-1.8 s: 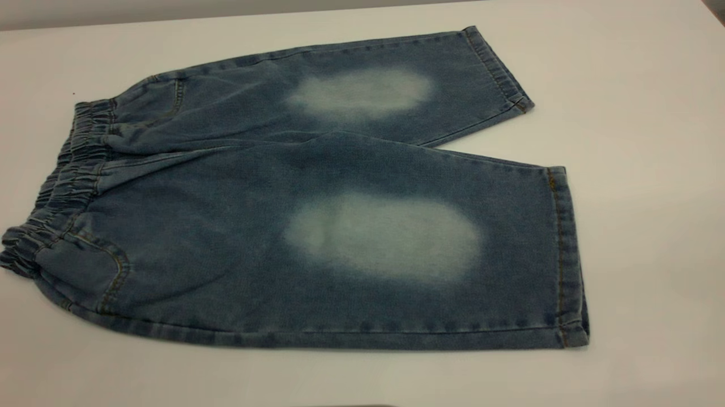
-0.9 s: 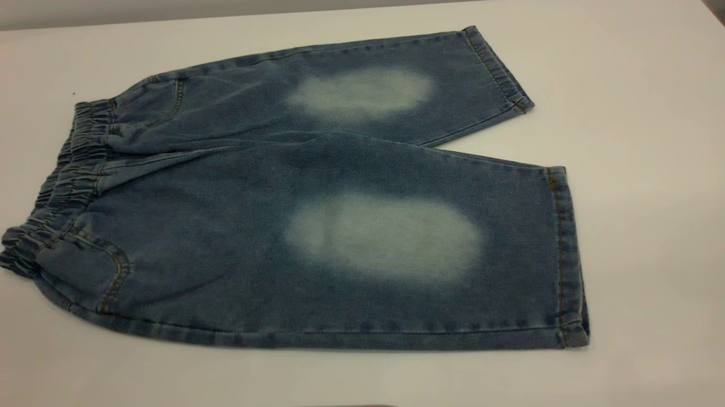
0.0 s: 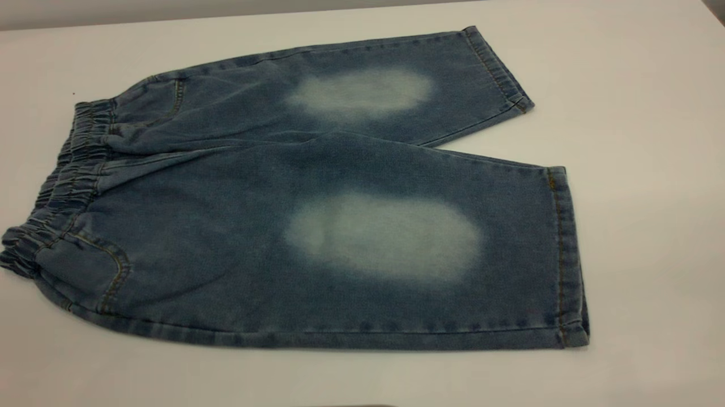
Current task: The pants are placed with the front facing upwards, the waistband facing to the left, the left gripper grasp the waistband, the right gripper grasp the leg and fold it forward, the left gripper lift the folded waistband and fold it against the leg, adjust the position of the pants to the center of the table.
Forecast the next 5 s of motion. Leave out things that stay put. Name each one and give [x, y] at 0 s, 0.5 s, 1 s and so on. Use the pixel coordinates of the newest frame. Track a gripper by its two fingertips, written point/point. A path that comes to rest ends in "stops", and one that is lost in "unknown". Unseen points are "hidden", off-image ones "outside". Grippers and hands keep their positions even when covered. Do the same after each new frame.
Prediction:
robot's left gripper: outside outside outside outside outside outside/[8, 227] outside/[29, 236] [7, 258]/[17, 253] outside stops
robot's right gripper: outside outside outside outside [681, 102]/outside [672, 82]/[724, 109] [672, 82]/[724, 109] [666, 87]/[716, 116] [647, 251]/[700, 285] [581, 327]/[626, 366] [554, 351]/[592, 391]

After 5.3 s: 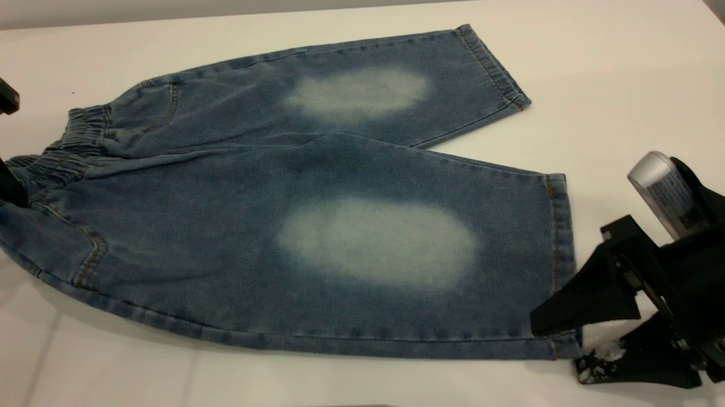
blue denim pants: [301, 200] [300, 199] [300, 199] [292, 198] [283, 197] [281, 142] [278, 87] [276, 74] [274, 89] [272, 103] [270, 105]
robot's left gripper: outside outside outside outside outside [42, 81]/[47, 71] [8, 30]/[9, 19] outside [24, 120]/[26, 110] [47, 125]/[49, 114] [58, 127]/[59, 95]
robot's right gripper: [543, 345]/[576, 384] [526, 304]/[554, 339] [543, 314]/[546, 318] [513, 274]/[515, 277] [538, 199]/[539, 202] [531, 53]/[531, 57] outside outside [524, 17]/[525, 20] [499, 31]/[500, 36] [506, 25]/[511, 51]

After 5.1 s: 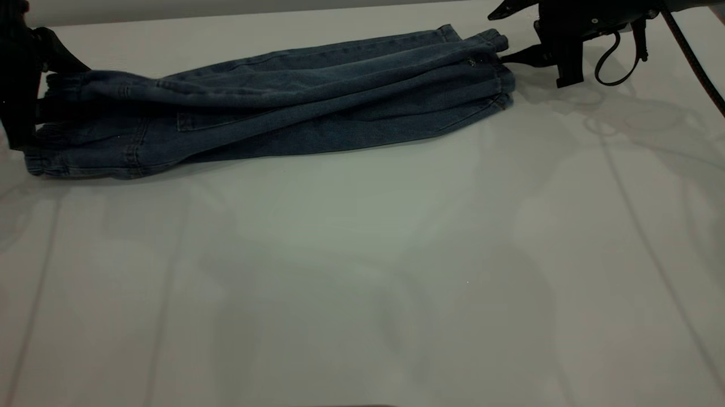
robot's left gripper: [59, 127]/[58, 94] [48, 111]/[46, 77] [68, 68]/[76, 32] [35, 102]/[53, 71] outside/[0, 150] outside/[24, 155] [29, 189]/[55, 154] [32, 177]/[55, 145] [30, 167]/[49, 142] [40, 144]/[45, 137] [41, 49]/[47, 44]
robot's right gripper: [506, 22]/[512, 54] [485, 11]/[494, 48] [463, 10]/[475, 47] [452, 26]/[467, 62] [452, 26]/[467, 62] [442, 28]/[458, 64] [442, 29]/[458, 65] [442, 31]/[458, 66] [442, 31]/[458, 66] [336, 5]/[357, 41] [262, 28]/[295, 52]

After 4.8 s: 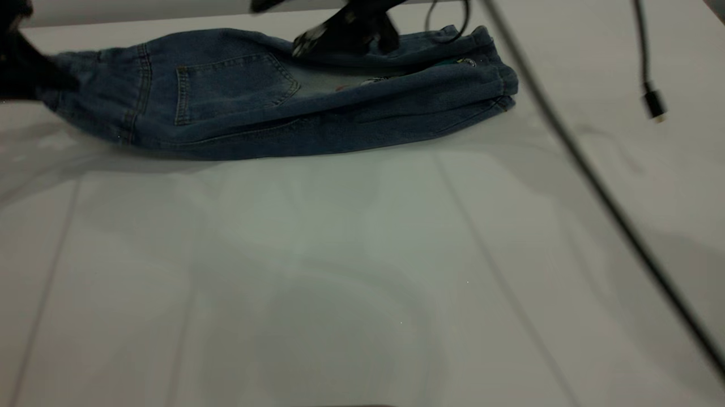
blue denim pants: [275, 93] [281, 102] [286, 112] [292, 122] [305, 128] [319, 133] [330, 138] [337, 137] [346, 135] stops
robot's left gripper: [38, 86]/[44, 81] outside outside outside outside outside [331, 46]/[340, 45] outside outside outside outside
robot's right gripper: [259, 13]/[289, 42] [279, 70]/[311, 89] [246, 120]/[279, 135] [305, 126]/[337, 139] [350, 50]/[380, 66] outside outside outside outside [316, 107]/[352, 89] [360, 166]/[392, 147]

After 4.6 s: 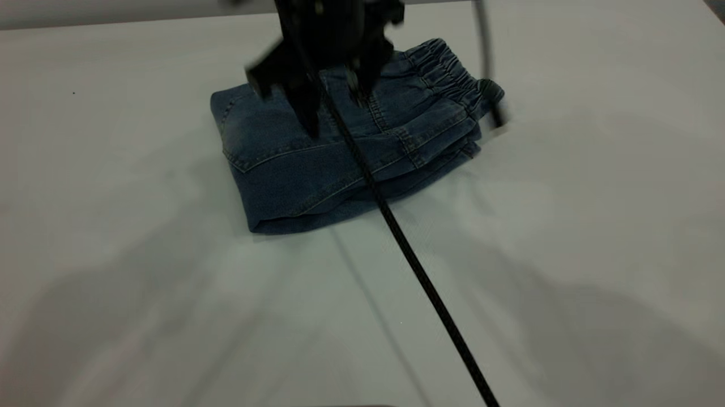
blue denim pants: [346, 135] [346, 136] [360, 134] [384, 129] [391, 126] stops
robot's right gripper: [328, 132]/[362, 113] [360, 169]/[393, 151] [369, 169]/[409, 165] [383, 160]/[422, 166] [400, 130]/[440, 133] outside outside stops

